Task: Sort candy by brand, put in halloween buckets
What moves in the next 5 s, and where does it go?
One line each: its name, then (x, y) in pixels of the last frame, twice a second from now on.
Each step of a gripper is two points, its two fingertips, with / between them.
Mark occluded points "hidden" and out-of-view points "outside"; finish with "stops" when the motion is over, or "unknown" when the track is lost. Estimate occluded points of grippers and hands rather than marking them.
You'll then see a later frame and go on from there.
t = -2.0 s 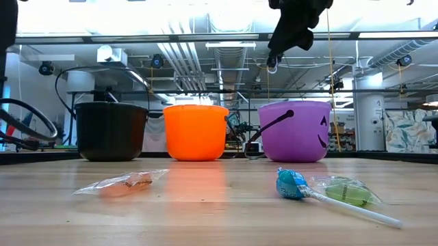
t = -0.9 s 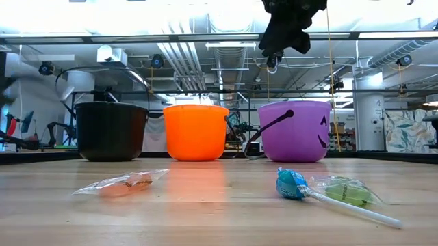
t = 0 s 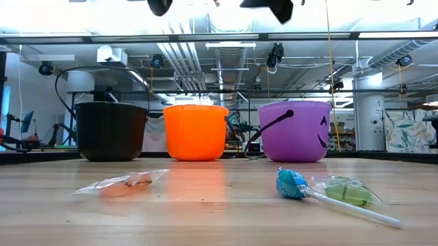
orange candy in clear wrapper: (124, 184) (124, 184) (124, 184) (124, 184) (124, 184) (124, 184) (124, 184) (124, 184) (125, 182) (124, 165) (140, 25)
robot's left gripper: outside outside outside outside outside (131, 73)/(139, 59) (111, 89)/(126, 76) (117, 146)/(139, 136) (123, 187)/(157, 183) (135, 172)/(137, 171) (146, 31)/(146, 31)
robot's right gripper: outside/(240, 6) outside outside outside (265, 32)/(266, 33) (300, 88)/(301, 88) (296, 91)/(303, 93) (287, 90)/(295, 93) stops

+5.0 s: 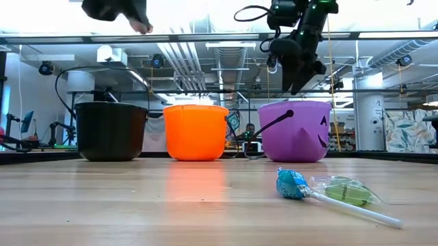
orange candy in clear wrapper: (140, 25) (125, 54) (114, 77) hidden hidden hidden hidden hidden hidden hidden hidden
green candy in clear wrapper: (346, 191) (346, 191) (346, 191) (346, 191) (346, 191) (342, 190) (335, 182) hidden hidden hidden hidden
robot's left gripper: (146, 31)/(146, 31) (120, 62)/(120, 62) (117, 83)/(119, 83) (121, 80)/(126, 80) (148, 30)/(153, 25) outside outside (149, 3)/outside outside outside outside
robot's right gripper: (286, 91)/(294, 95) (277, 91)/(287, 96) (276, 89)/(287, 95) (288, 36)/(303, 50) outside (325, 152)/(367, 160) (324, 174)/(341, 176) (253, 29)/(254, 29) outside outside outside

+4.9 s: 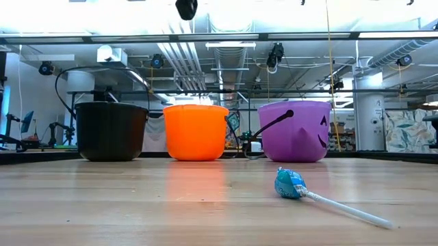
green candy in clear wrapper: hidden hidden hidden (127, 49) (119, 77) hidden hidden hidden hidden hidden hidden
robot's left gripper: outside outside (165, 29)/(165, 29) (122, 60)/(122, 60) (107, 85)/(107, 85) (101, 92)/(104, 91) (146, 48)/(150, 41) outside outside outside outside
robot's right gripper: outside outside outside outside/(225, 2) outside/(229, 10) (221, 1)/(230, 13) (341, 1)/(355, 19) outside outside outside (423, 64)/(423, 65)

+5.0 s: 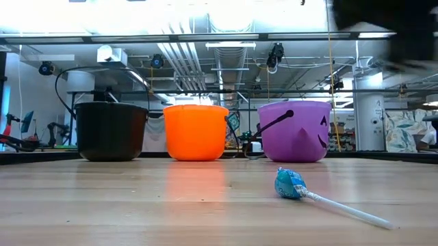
blue lollipop: (319, 197) (319, 197) (319, 197) (319, 197) (319, 197) (319, 197) (318, 190) (241, 56) (198, 50) hidden hidden
teal wrapped lollipop: (405, 66) (267, 75) (183, 81) hidden hidden hidden hidden hidden hidden hidden hidden
robot's left gripper: outside (144, 2)/outside (128, 1)/outside outside outside outside outside outside outside outside outside
robot's right gripper: (423, 64)/(423, 65) (205, 39)/(205, 39) (184, 70)/(188, 72) (233, 46)/(240, 57) outside/(312, 15) (308, 122)/(325, 138) (286, 164)/(301, 172) (226, 58)/(229, 62) (189, 44)/(191, 46) (191, 79)/(198, 82) outside/(193, 9)

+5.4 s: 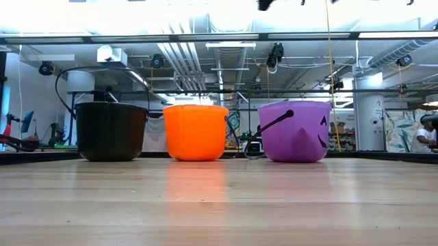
robot's left gripper: outside outside (112, 33)/(111, 28) outside outside stops
robot's right gripper: outside outside/(300, 1) outside outside outside/(353, 11) (369, 5)/(349, 19) (372, 1)/(351, 16) outside/(358, 3) outside outside outside

